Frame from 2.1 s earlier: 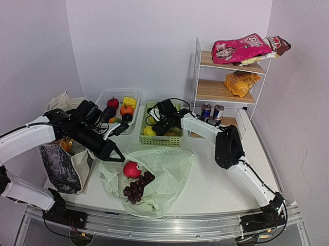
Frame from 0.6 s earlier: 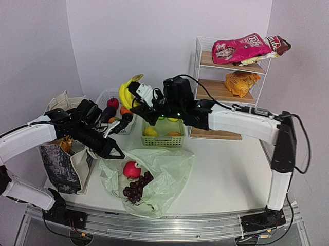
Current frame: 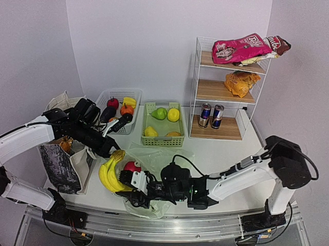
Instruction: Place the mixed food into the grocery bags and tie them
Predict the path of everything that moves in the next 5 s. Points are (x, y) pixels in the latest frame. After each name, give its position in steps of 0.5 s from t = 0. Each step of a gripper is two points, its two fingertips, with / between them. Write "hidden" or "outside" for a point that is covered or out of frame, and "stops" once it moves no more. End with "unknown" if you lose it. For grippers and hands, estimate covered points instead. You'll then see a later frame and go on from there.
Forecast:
green avocado-print plastic bag: (147, 178) (146, 176) (146, 173) (145, 170) (145, 169) (144, 169) (144, 169) (144, 167) (145, 164) (148, 168) (151, 172)
yellow banana bunch: (114, 174) (124, 171) (132, 168) (141, 165) (143, 164) (144, 165) (144, 165) (146, 165) (150, 165) (147, 169) (145, 173)
round red fruit: (132, 170) (135, 168) (139, 165) (143, 163) hidden hidden hidden hidden (152, 163) hidden hidden
dark purple grape bunch: (138, 188) (140, 188) (142, 188) (144, 189) (145, 189) (145, 189) (145, 189) (150, 187) (157, 183) (152, 184) (148, 185)
robot's left gripper: (123, 156)/(123, 156) (123, 156)/(123, 156) (125, 156)/(125, 156) (127, 151)/(127, 152) (125, 149)/(125, 149) (126, 148)/(126, 148) (126, 148)/(126, 148) (126, 146)/(126, 146) (120, 136)/(120, 136) (116, 114)/(116, 115) (120, 120)/(120, 120)
robot's right gripper: (118, 190)/(120, 182) (131, 185)/(134, 178) (131, 177)/(135, 170) (141, 177)/(146, 168) (142, 177)/(153, 156) (153, 170)/(176, 155) (156, 180)/(177, 170) (168, 181)/(169, 181) (190, 154)/(190, 154) (185, 150)/(185, 150) (199, 167)/(199, 167)

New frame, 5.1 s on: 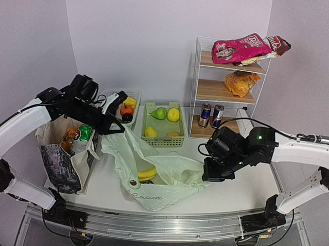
green avocado-print plastic bag: (152, 173) (156, 176) (156, 176) (156, 176) (156, 176) (156, 176) (155, 172) (159, 163) (169, 166) (172, 169) (172, 170)
yellow banana bunch: (144, 173) (145, 175) (146, 175) (146, 175) (146, 175) (146, 175) (148, 174) (154, 170) (156, 168) stops
round red fruit: hidden (132, 193) (132, 193) (132, 193) (132, 193) (132, 193) (135, 191) (141, 186) (137, 190) stops
dark purple grape bunch: (147, 185) (152, 186) (153, 187) (153, 187) (153, 188) (154, 188) (154, 188) (154, 185) (157, 188) (160, 189) (160, 189)
robot's left gripper: (123, 130)/(123, 130) (130, 138)/(130, 138) (129, 137)/(129, 137) (129, 138)/(129, 138) (129, 138)/(129, 138) (129, 138)/(129, 138) (129, 136)/(129, 136) (130, 114)/(137, 121) (122, 151)/(123, 169) (138, 149)/(139, 171) (145, 152)/(145, 153)
robot's right gripper: (203, 178)/(203, 178) (167, 148)/(185, 136) (176, 195)/(184, 188) (175, 188)/(186, 180) (177, 191)/(186, 185) (179, 198)/(191, 188) (183, 186)/(183, 186) (183, 141)/(183, 141) (180, 134)/(180, 134) (185, 138)/(185, 138) (187, 150)/(208, 149)

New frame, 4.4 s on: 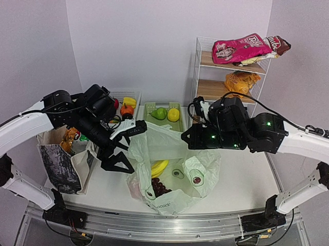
green avocado-print plastic bag: (172, 168) (172, 170) (172, 172) (172, 166) (172, 148) (153, 154) (171, 154) (182, 149) (183, 147) stops
yellow banana bunch: (156, 168) (157, 168) (158, 168) (160, 166) (165, 163) hidden hidden hidden hidden (179, 153) hidden
round red fruit: (137, 190) (137, 190) (137, 191) (138, 189) (141, 183) (132, 196) (157, 198) (171, 190) (171, 185) (171, 182) (171, 182)
dark purple grape bunch: (159, 189) (160, 189) (160, 189) (162, 184) (168, 172) hidden hidden hidden hidden hidden hidden
robot's left gripper: (133, 150)/(133, 172) (145, 154)/(145, 154) (144, 152)/(144, 152) (144, 151)/(144, 152) (130, 115)/(130, 116) (100, 111)/(100, 112) (120, 124)/(120, 125) (129, 122)/(129, 123) (132, 122)/(132, 122) (134, 119)/(134, 119) (134, 118)/(135, 119)
robot's right gripper: (182, 136)/(182, 136) (186, 141)/(202, 141) (188, 169)/(208, 165) (177, 186)/(196, 179) (210, 129)/(210, 129) (216, 114)/(216, 114) (226, 98)/(226, 98) (228, 112)/(228, 112) (212, 59)/(235, 63) (139, 118)/(153, 106) (130, 131)/(143, 123)

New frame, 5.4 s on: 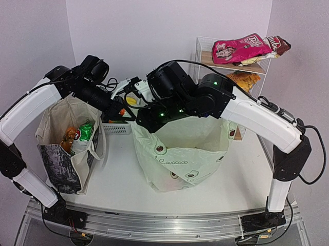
green avocado-print plastic bag: (182, 146) (182, 145) (179, 142) (156, 144) (141, 150) (141, 151) (141, 151) (141, 151) (142, 151) (142, 150) (149, 147)
robot's left gripper: (135, 119)/(135, 119) (134, 118)/(134, 119) (122, 112)/(124, 133) (133, 101)/(134, 126) (136, 119)/(132, 144) (136, 128)/(136, 128) (136, 132)/(136, 132) (135, 136)/(135, 137) stops
robot's right gripper: (138, 122)/(143, 118) (141, 119)/(142, 119) (140, 110)/(140, 110) (133, 93)/(133, 93) (126, 93)/(126, 93) (126, 96)/(126, 96) (159, 91)/(173, 80) (162, 87)/(166, 78) (151, 101)/(152, 92) (150, 113)/(152, 104) (168, 99)/(168, 99)

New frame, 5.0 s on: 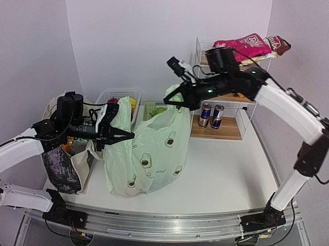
green avocado-print plastic bag: (148, 146) (163, 153) (159, 164) (159, 168) (157, 169) (157, 166) stops
robot's left gripper: (134, 135)/(134, 136) (135, 142)/(135, 143) (149, 166)/(148, 167) (154, 177)/(154, 177) (157, 173)/(157, 174) (155, 172)/(155, 173) (153, 169)/(153, 169) (153, 168)/(153, 169) (149, 143)/(139, 168) (156, 92)/(153, 117) (162, 103)/(155, 120)
robot's right gripper: (165, 101)/(165, 101) (192, 106)/(192, 106) (167, 105)/(168, 105) (165, 102)/(165, 102) (144, 110)/(155, 110) (167, 99)/(184, 89) (164, 171)/(169, 147) (153, 165)/(155, 155) (154, 155)/(154, 155) (156, 154)/(156, 154) (156, 151)/(156, 151)

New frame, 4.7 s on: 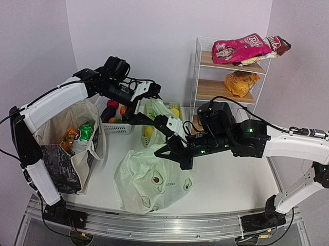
robot's left gripper: (161, 100)/(155, 124) (160, 107)/(156, 118) (154, 121)/(154, 121) (150, 124)/(150, 124) (152, 127)/(151, 127) (152, 128)/(151, 128) (151, 130)/(151, 130) (154, 135)/(153, 138) (144, 87)/(143, 101) (163, 126)/(162, 139) (164, 130)/(164, 141)
robot's right gripper: (156, 154)/(156, 154) (155, 149)/(155, 149) (158, 128)/(158, 128) (165, 123)/(166, 122) (163, 128)/(169, 119) (161, 133)/(167, 120) (160, 132)/(161, 128) (162, 130)/(162, 130) (166, 129)/(166, 129) stops

